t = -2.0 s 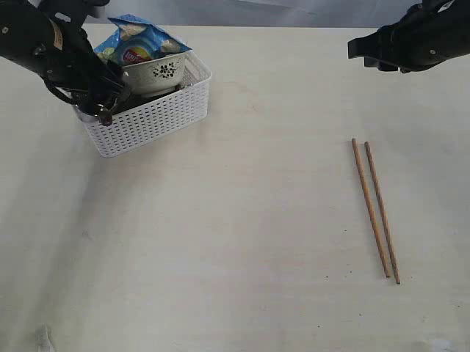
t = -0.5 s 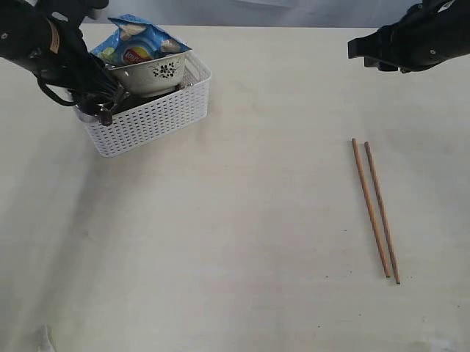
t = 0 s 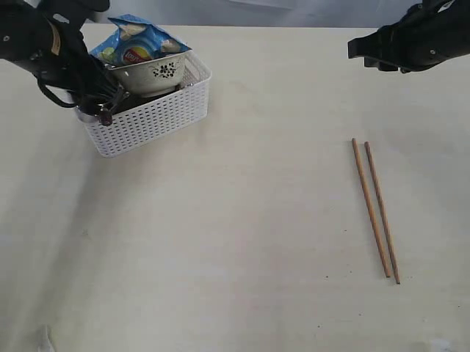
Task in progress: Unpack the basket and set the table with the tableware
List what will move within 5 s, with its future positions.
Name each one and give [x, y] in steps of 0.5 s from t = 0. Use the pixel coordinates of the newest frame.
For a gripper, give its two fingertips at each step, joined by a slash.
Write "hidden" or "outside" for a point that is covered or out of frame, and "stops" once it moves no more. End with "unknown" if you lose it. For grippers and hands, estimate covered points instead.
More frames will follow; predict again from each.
dark red wooden spoon: [112, 110] [112, 110] [112, 110] [112, 110] hidden hidden hidden [101, 117] [101, 117] hidden hidden
stainless steel cup: [98, 89] [98, 89] hidden hidden hidden [108, 89] stops
blue Lay's chip bag: [140, 43] [140, 43] [140, 43] [140, 43] [143, 40] [151, 34] stops
robot's left gripper: [11, 60]/[43, 74] [15, 50]/[52, 52] [39, 84]/[77, 86] [48, 99]/[84, 101] [49, 100]/[83, 102] [54, 101]/[72, 102] [44, 104]/[61, 105] [29, 87]/[46, 88] [18, 92]/[39, 93] [19, 110]/[65, 111] [38, 114]/[58, 115]
robot's right gripper: [366, 60]/[387, 58] [365, 60]/[387, 58] [363, 67]/[385, 66] stops

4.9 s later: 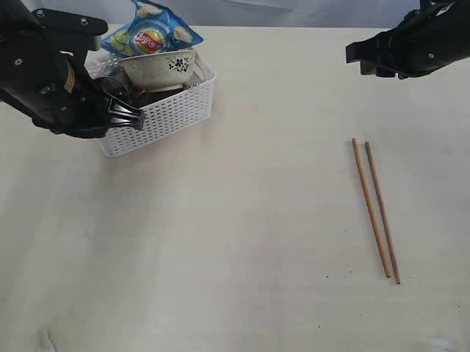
dark red wooden spoon: hidden hidden hidden hidden [100, 85] [98, 76] [98, 62] [115, 57] [134, 54] [152, 45] [157, 51]
robot's left gripper: [31, 115]/[62, 117] [39, 114]/[56, 115] [33, 108]/[49, 109] outside/[13, 76] outside/[14, 73] [0, 69]/[18, 71] outside/[1, 45] [4, 41]/[22, 41] [37, 35]/[53, 32] [48, 19]/[64, 17] [60, 26]/[76, 22]
robot's right gripper: [362, 69]/[383, 67] [362, 69]/[383, 67] [362, 69]/[383, 67] [362, 68]/[383, 67] [362, 68]/[383, 67] [350, 67]/[371, 65] [256, 71]/[289, 52] [172, 98]/[205, 60] [138, 78]/[175, 32] [170, 95]/[212, 65] [152, 87]/[181, 42]

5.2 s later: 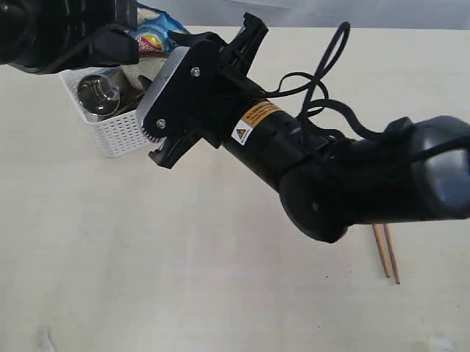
dark red wooden spoon: [157, 54] [151, 59] hidden hidden hidden hidden hidden [465, 135] [440, 154] [419, 176] [411, 186]
robot's left gripper: [65, 28]/[80, 23] [65, 24]/[80, 19] outside outside outside outside stops
robot's right gripper: [143, 82]/[172, 38] [149, 66]/[153, 60] [194, 79]/[198, 75] outside outside outside outside outside [430, 116]/[437, 115] [409, 142]/[415, 141] [401, 150]/[408, 149]

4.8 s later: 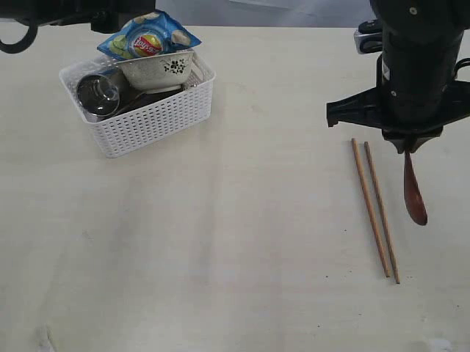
dark red wooden spoon: [413, 183] [408, 190] [402, 210] [385, 226] [365, 226] [350, 226] [349, 230] [356, 226] [356, 230] [352, 228] [350, 227]
robot's right gripper: [405, 146]/[411, 146] [397, 153]/[403, 153] [392, 174]/[397, 173] [381, 194]/[386, 194] [359, 195]/[364, 194] [343, 193]/[348, 193] [343, 201]/[348, 201] [352, 196]/[356, 196] [355, 200]/[360, 199] [343, 204]/[368, 204] [339, 149]/[365, 144]

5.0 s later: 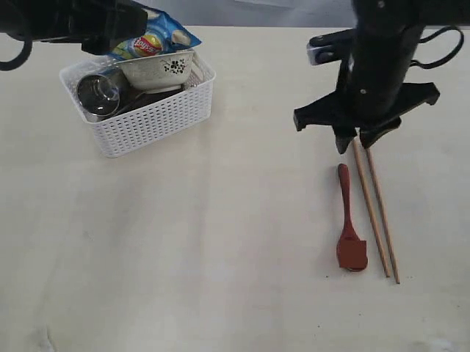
stainless steel cup: [105, 92] [105, 92] [105, 92] [105, 92] [105, 92] [105, 92] [109, 89] [108, 90] [99, 78] [129, 107] [159, 136]
blue Lay's chip bag: [149, 35] [149, 35] [149, 35] [149, 35] [149, 35] [149, 35] [151, 34] [145, 36] [151, 37] [146, 40] [141, 43]
robot's left gripper: outside [50, 37]/[109, 46] [23, 6]/[84, 24] outside/[45, 71] [13, 43]/[53, 82] [12, 38]/[51, 73] [40, 67]/[44, 70] [37, 70]/[39, 72] [19, 49]/[21, 51] outside [96, 80]/[98, 83]
robot's right gripper: [339, 149]/[365, 144] [318, 93]/[338, 93] [317, 103]/[336, 100] [322, 96]/[341, 92] [319, 97]/[338, 93] [319, 97]/[338, 93] [319, 95]/[338, 91] [319, 94]/[338, 90] [319, 93]/[338, 89] [319, 93]/[338, 89] [334, 91]/[343, 89]

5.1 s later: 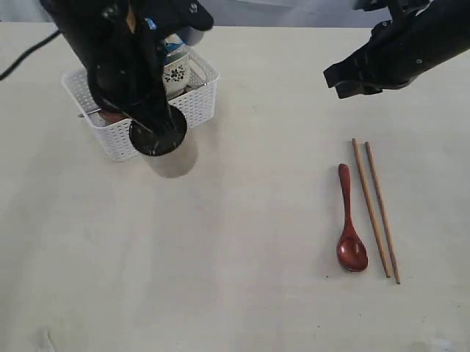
stainless steel cup: [164, 142] [168, 139] [172, 137] [176, 135] [180, 127] stops
white perforated plastic basket: [145, 106] [144, 105] [143, 104] [142, 103] [138, 99] stops
robot's left gripper: [106, 97]/[108, 99] [118, 114]/[120, 115] [120, 116]/[122, 117] [119, 99]/[121, 101] [112, 85]/[130, 98] [99, 77]/[122, 93] [81, 11]/[109, 29] [90, 2]/[119, 17] [129, 38]/[148, 58] [142, 42]/[159, 64] [134, 38]/[151, 60]

